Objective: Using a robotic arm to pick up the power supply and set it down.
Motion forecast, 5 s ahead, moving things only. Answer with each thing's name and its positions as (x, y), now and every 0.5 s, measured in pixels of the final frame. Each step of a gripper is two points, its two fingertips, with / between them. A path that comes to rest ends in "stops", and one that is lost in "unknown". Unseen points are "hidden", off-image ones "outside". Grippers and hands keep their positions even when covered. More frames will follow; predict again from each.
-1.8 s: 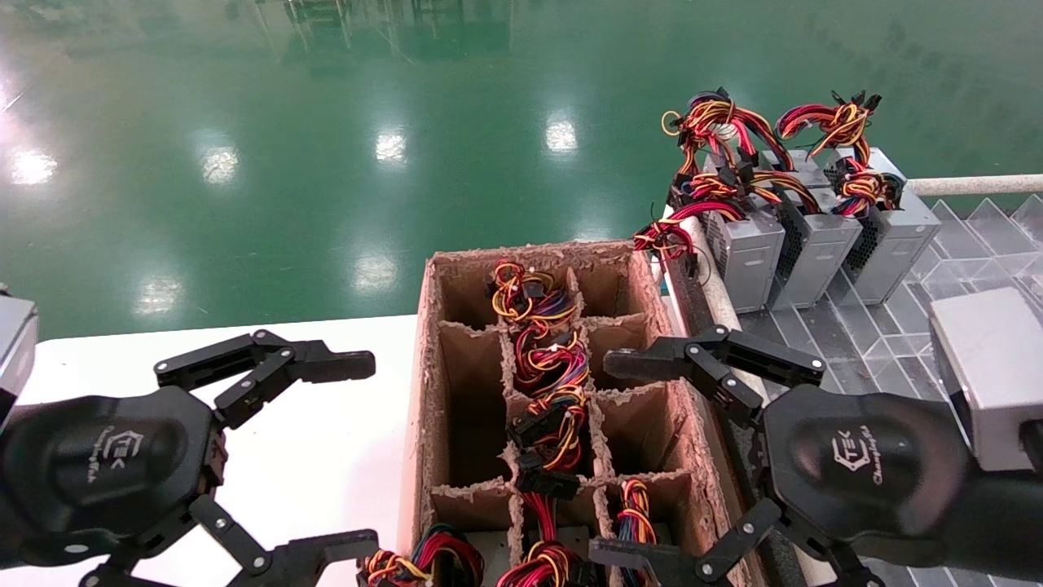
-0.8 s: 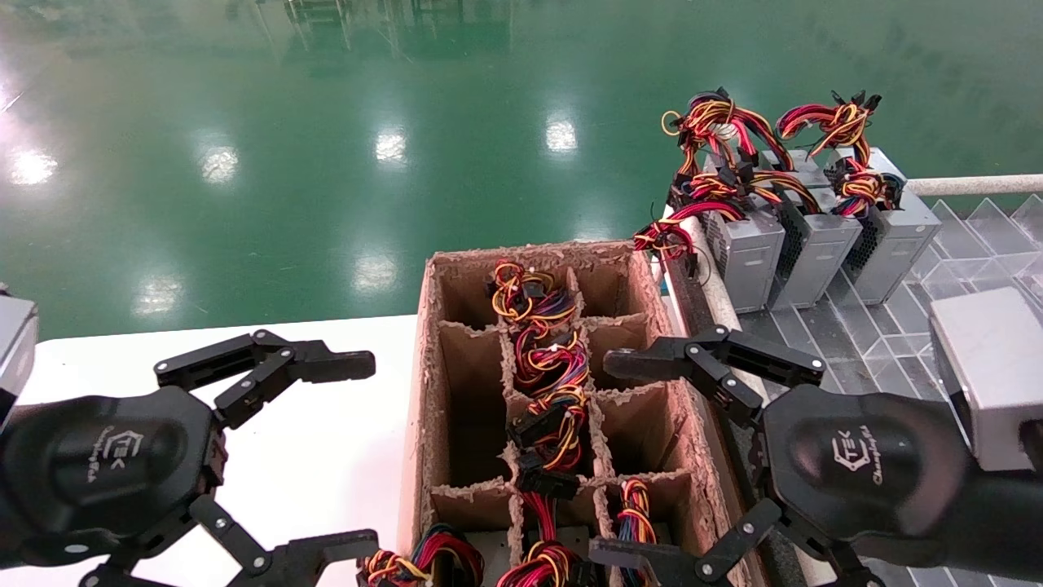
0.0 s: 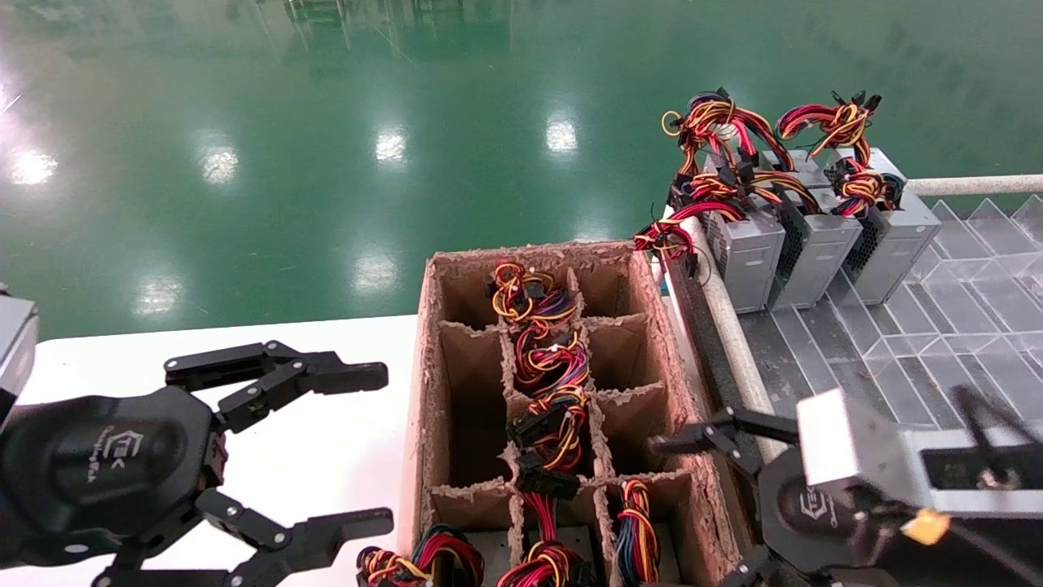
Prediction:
gray power supply with colored cables: (645, 541) (645, 541) (645, 541) (645, 541) (650, 539) (657, 498) (699, 352) (788, 258) (847, 272) (825, 277) (792, 268)
robot's left gripper: (380, 530)/(383, 382) (398, 493)/(398, 407) (405, 460)/(405, 435) stops
robot's right gripper: outside/(650, 482) outside/(652, 496) outside/(637, 511) (635, 572)/(638, 527) (641, 539)/(642, 522) (637, 441)/(638, 425) (700, 246)/(703, 227) (832, 145)/(837, 128) (867, 180)/(872, 166) (847, 179)/(851, 167) (796, 182)/(800, 171)

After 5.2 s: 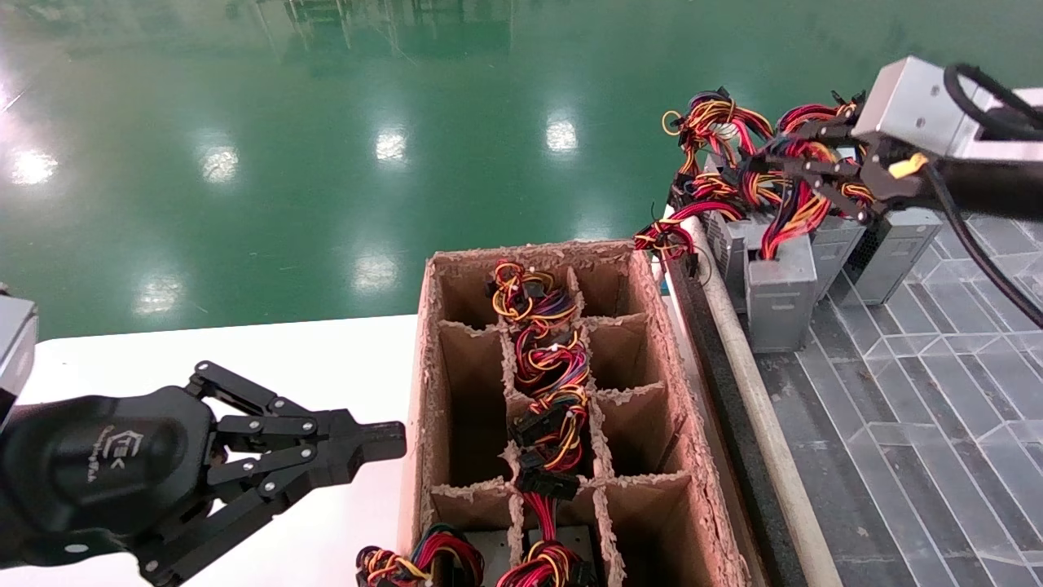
robot's left gripper: (406, 452)/(406, 443) (406, 452)/(406, 443) (406, 452)/(406, 443) (406, 452)/(406, 443) (406, 452)/(406, 443) (406, 452)/(406, 443) (406, 454)/(406, 440) (402, 478)/(402, 419) (387, 519)/(388, 389) (373, 541)/(377, 375) (371, 544)/(375, 373)
robot's right gripper: (781, 177)/(786, 166) (769, 165)/(773, 154) (762, 186)/(766, 176) (756, 195)/(760, 185) (754, 183)/(763, 166) (730, 150)/(757, 102) (691, 214)/(727, 134) (652, 309)/(682, 214) (622, 413)/(642, 302) (606, 541)/(612, 397) outside/(605, 429)

